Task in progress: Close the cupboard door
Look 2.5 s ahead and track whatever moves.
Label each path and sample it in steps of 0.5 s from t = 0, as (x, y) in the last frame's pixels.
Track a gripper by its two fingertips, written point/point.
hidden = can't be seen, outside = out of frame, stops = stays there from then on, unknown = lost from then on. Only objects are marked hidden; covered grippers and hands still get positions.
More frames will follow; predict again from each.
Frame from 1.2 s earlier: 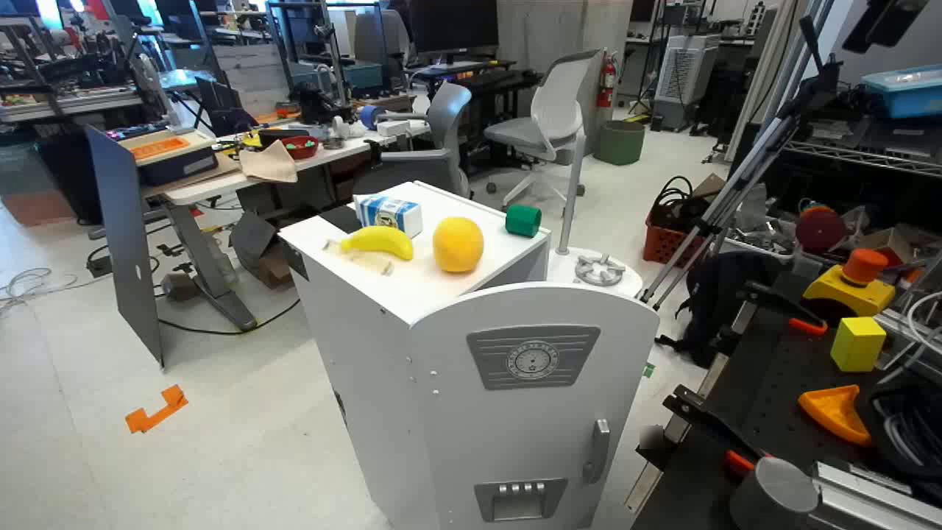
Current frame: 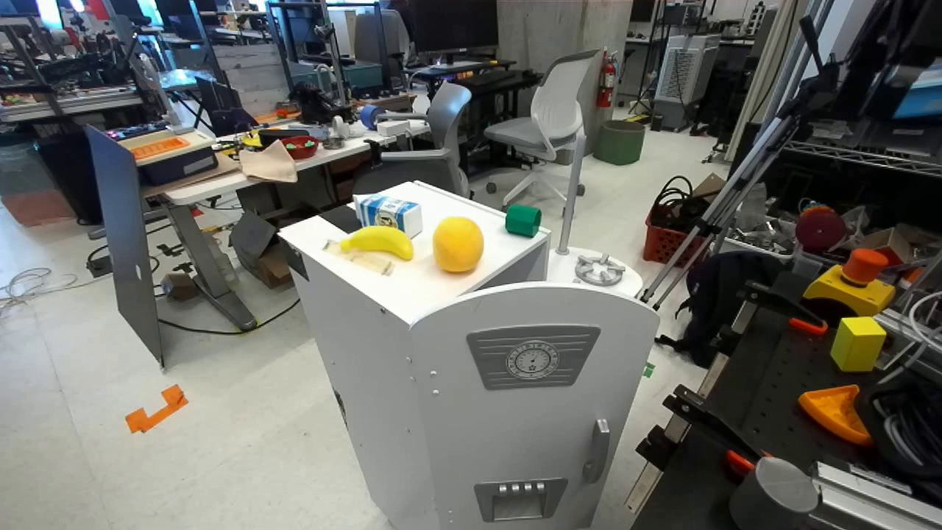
white toy cupboard door with gray handle: (525, 417) (525, 417) (525, 417) (525, 417) (522, 406) (518, 396)
black robot gripper: (827, 150)/(860, 156) (800, 227)/(828, 226) (774, 305)/(797, 295) (731, 355)/(722, 347) (642, 334)/(617, 336) (581, 305)/(570, 311)

